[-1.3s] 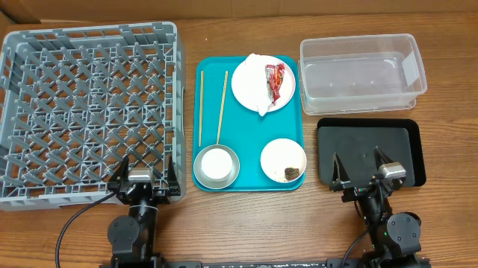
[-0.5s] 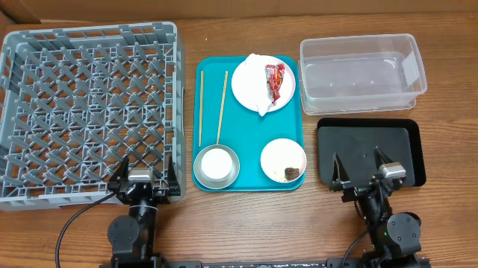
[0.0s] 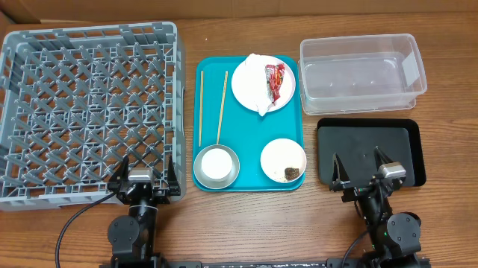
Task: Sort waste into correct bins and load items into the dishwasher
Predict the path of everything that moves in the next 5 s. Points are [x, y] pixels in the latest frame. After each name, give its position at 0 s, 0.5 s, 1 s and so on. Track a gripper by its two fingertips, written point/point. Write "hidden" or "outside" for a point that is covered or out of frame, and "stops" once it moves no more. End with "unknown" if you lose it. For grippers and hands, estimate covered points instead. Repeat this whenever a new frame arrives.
robot's right gripper: [336, 155]/[374, 149] [336, 155]/[374, 149] [336, 155]/[374, 149] [336, 155]/[374, 149] [336, 155]/[374, 149] [336, 155]/[374, 149] [336, 155]/[374, 149] [336, 155]/[374, 149] [336, 155]/[374, 149] [336, 155]/[374, 149] [318, 170]/[341, 151]

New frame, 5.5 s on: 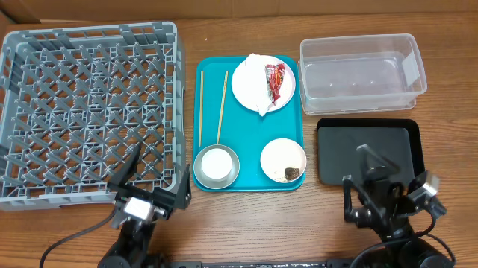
wooden chopstick: [222, 108] [222, 108] [222, 108] [222, 108] [222, 108] [222, 108] [222, 108] [222, 108] [223, 105] [227, 93] [199, 75]
robot's left gripper: [142, 145]/[188, 163] [153, 74]/[194, 99] [200, 61]/[244, 81] [218, 58]/[253, 70] [211, 82]/[234, 87] [213, 95]/[233, 98] [216, 102]/[232, 104] [215, 96]/[227, 98] [215, 105]/[225, 107] [225, 103]/[226, 103] [200, 68]/[200, 68]
robot's right gripper: [350, 173]/[366, 145] [390, 144]/[421, 150] [356, 125]/[394, 135] [362, 120]/[403, 132] [396, 120]/[439, 142] [421, 125]/[464, 154] stops

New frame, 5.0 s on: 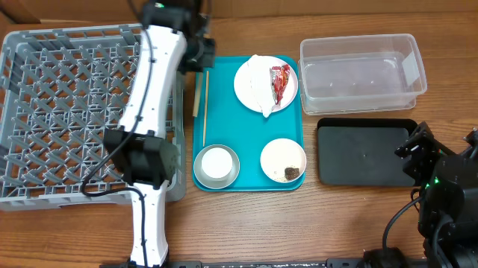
wooden chopstick: [199, 75] [160, 81] [160, 81] [162, 86] [164, 93] hidden [164, 93] stops
wooden chopstick: [205, 109] [205, 109] [205, 109] [205, 109] [205, 109] [205, 109] [205, 109] [208, 109] [172, 85] [159, 80] [162, 89]
robot's left gripper: [200, 68]/[200, 68] [160, 74]/[161, 74] [156, 78]/[156, 78] [149, 75]/[175, 73] [191, 61]/[210, 57] [199, 91]/[218, 88] [203, 105]/[219, 104] [209, 105]/[209, 105] [184, 60]/[184, 60] [160, 75]/[160, 75] [151, 52]/[184, 48]

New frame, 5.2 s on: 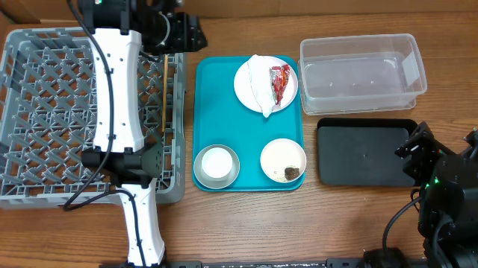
white paper napkin: [261, 85] [261, 85] [261, 85] [261, 85] [261, 85] [261, 85] [261, 85] [261, 85] [261, 85] [281, 75] [341, 45]
robot's left gripper: [184, 46]/[208, 42] [202, 103]/[242, 105] [245, 70]/[277, 72] [215, 78]/[251, 83] [94, 69]/[132, 49] [91, 71]/[127, 48] stops
robot's right gripper: [421, 125]/[464, 155] [421, 125]/[464, 155] [421, 125]/[464, 155] [421, 125]/[464, 155] [421, 116]/[461, 146] [315, 52]/[343, 66] [253, 60]/[288, 60] [248, 72]/[274, 72] [248, 90]/[265, 88] [258, 94]/[259, 94] [326, 28]/[327, 28]

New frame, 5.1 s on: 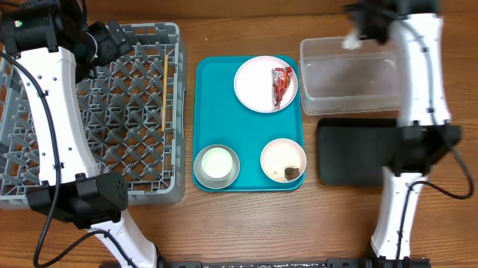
white paper napkin: [353, 39] [370, 71] stops
red wrapper: [282, 84] [282, 84] [282, 84] hidden hidden [365, 60] stops
robot's left gripper: [91, 71]/[127, 48] [91, 71]/[127, 48] [91, 71]/[127, 48] [91, 71]/[127, 48] [91, 71]/[127, 48] [91, 71]/[127, 48] [91, 71]/[127, 48] [91, 71]/[127, 48] [206, 52]/[240, 40] [260, 83]/[284, 98] [261, 110]/[276, 124]
robot's right gripper: [358, 28]/[358, 28] [319, 33]/[346, 55] [250, 89]/[279, 86] [282, 101]/[282, 101] [336, 42]/[336, 42] [335, 45]/[363, 69] [233, 89]/[271, 84] [298, 47]/[337, 54] [409, 36]/[445, 63] stops

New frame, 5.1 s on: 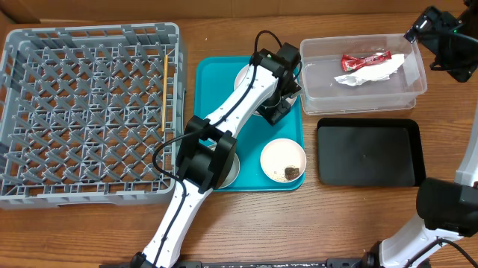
large white plate: [266, 88] [249, 93] [189, 55] [161, 51] [159, 71] [170, 91] hidden hidden [170, 91] stops
robot's left gripper: [262, 110]/[275, 122] [271, 113]/[271, 113] [227, 24]/[227, 24] [151, 40]/[151, 40] [151, 50]/[152, 48] [136, 47]/[149, 30] [245, 81]/[288, 97] [260, 150]/[297, 166] [212, 161]/[252, 171] [229, 163]/[251, 171] [233, 174]/[233, 174]

